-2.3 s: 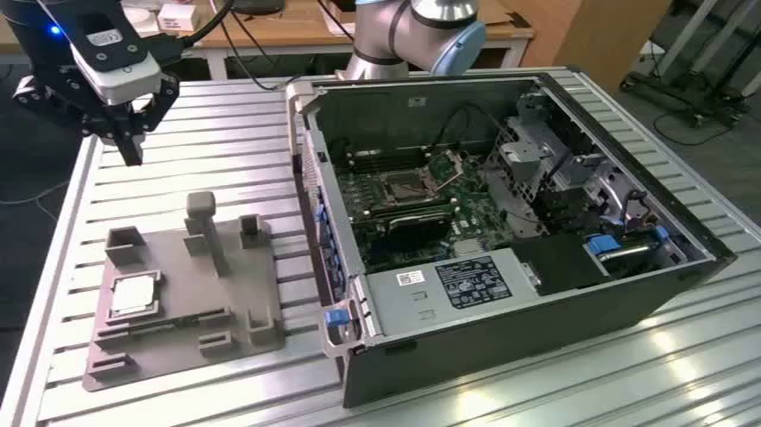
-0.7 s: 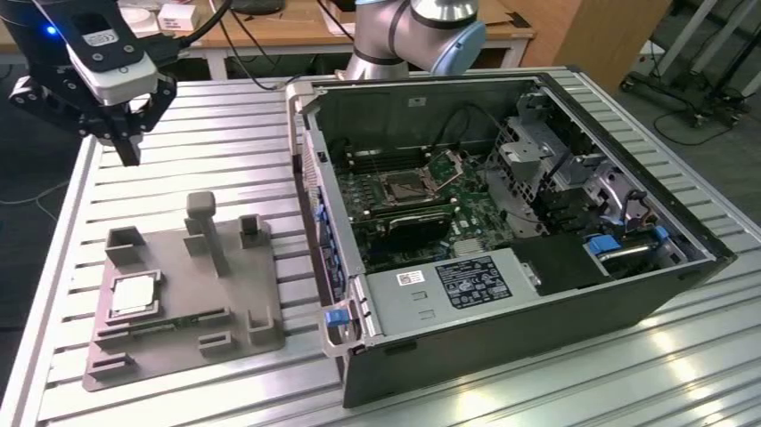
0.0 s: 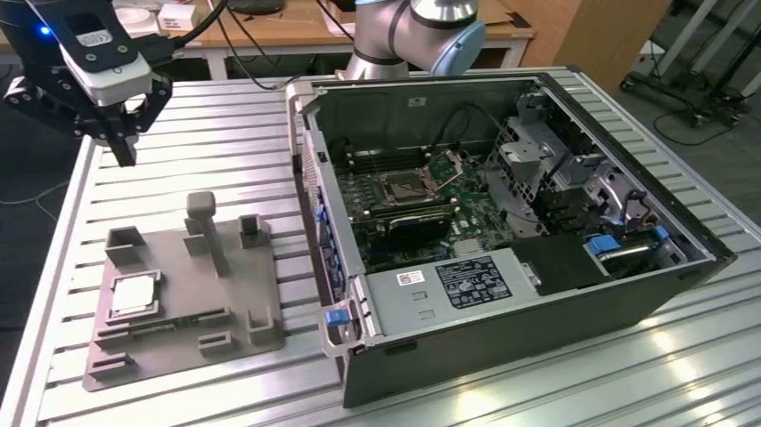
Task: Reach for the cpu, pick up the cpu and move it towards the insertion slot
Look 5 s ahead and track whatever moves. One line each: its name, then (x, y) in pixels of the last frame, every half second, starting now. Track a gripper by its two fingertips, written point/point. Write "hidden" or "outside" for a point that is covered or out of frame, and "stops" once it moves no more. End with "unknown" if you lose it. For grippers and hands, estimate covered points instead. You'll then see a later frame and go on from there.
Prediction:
gripper: (132, 156)/(131, 156) (131, 156)/(131, 156) (127, 157)/(127, 157) (121, 159)/(120, 159) (120, 159)/(119, 159) (120, 159)/(119, 159) (120, 159)/(119, 159) (119, 159)/(118, 159) (113, 159)/(113, 159) (106, 160)/(105, 160) (99, 166)/(98, 166)

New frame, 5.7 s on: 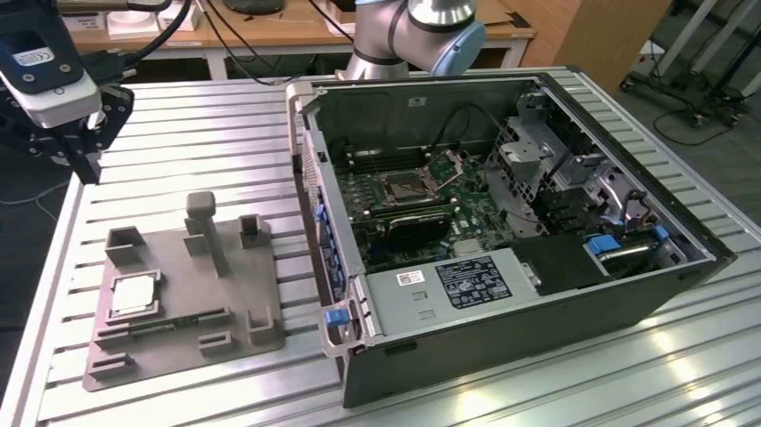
gripper: (95, 173)/(94, 173) (95, 173)/(94, 173) (100, 173)/(89, 174) (112, 171)/(76, 174) (119, 169)/(68, 174) (119, 169)/(69, 174) (121, 171)/(71, 176) (123, 174)/(74, 179) stops

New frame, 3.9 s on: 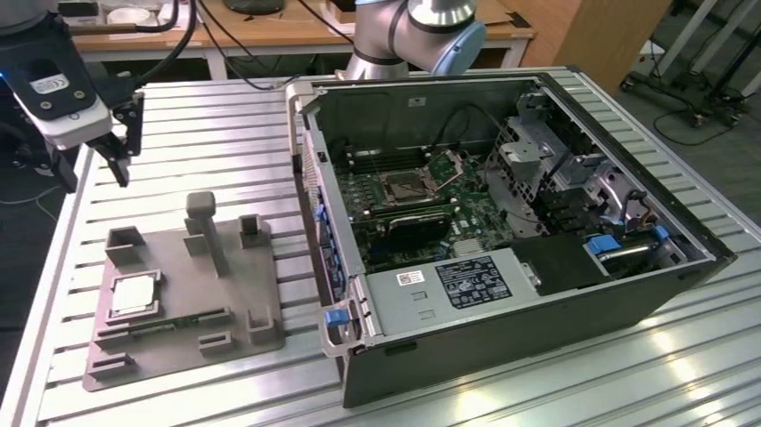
gripper: (125, 176)/(76, 181) (125, 177)/(77, 182) (126, 177)/(78, 182) (126, 178)/(78, 183) (127, 181)/(80, 186) (129, 188)/(82, 193) (130, 196)/(84, 201) (135, 200)/(82, 207) (144, 206)/(74, 215) (148, 216)/(72, 226) (150, 225)/(74, 235)

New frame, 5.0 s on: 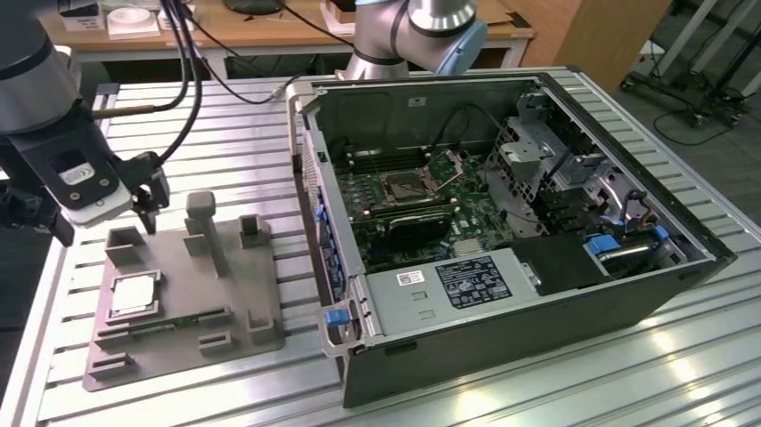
gripper: (150, 225)/(74, 235) (152, 233)/(77, 243) (154, 243)/(79, 254) (156, 252)/(82, 263) (156, 257)/(83, 268) (156, 262)/(88, 273) (152, 264)/(94, 274) stops

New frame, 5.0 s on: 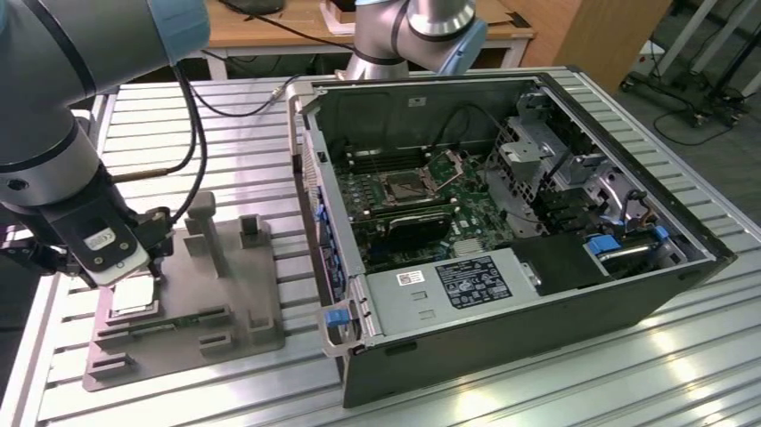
gripper: (154, 268)/(97, 278) (156, 272)/(100, 282) (158, 276)/(103, 285) (159, 277)/(103, 286) (159, 277)/(103, 286) (159, 277)/(103, 287) (159, 277)/(103, 287) (159, 278)/(104, 288) (158, 281)/(104, 290) (161, 283)/(104, 293) (162, 286)/(103, 296)

